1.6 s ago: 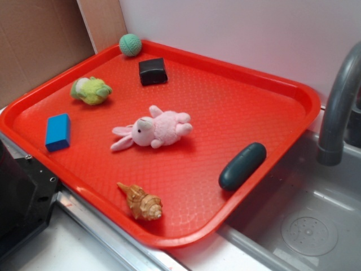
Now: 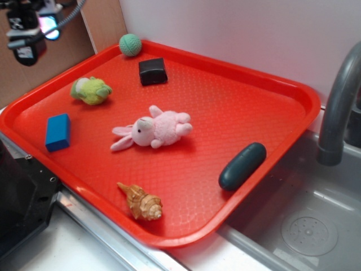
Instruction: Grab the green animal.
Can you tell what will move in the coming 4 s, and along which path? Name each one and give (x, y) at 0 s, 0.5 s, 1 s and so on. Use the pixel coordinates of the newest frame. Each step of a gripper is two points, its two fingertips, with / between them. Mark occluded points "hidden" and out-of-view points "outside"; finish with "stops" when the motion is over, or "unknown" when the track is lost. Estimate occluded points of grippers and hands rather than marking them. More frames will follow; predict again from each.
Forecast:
green plush animal: (91, 91) (93, 92) (95, 92) (96, 93) (95, 92) (94, 91) (96, 88) (100, 76) (101, 33)
robot's right gripper: (60, 40)/(45, 60) (77, 53)/(54, 75) (80, 94)/(60, 118) (91, 98)/(73, 122) (88, 95)/(70, 118) (88, 74)/(72, 98) (110, 78)/(95, 102) (108, 90)/(99, 104) (110, 40)/(116, 50)

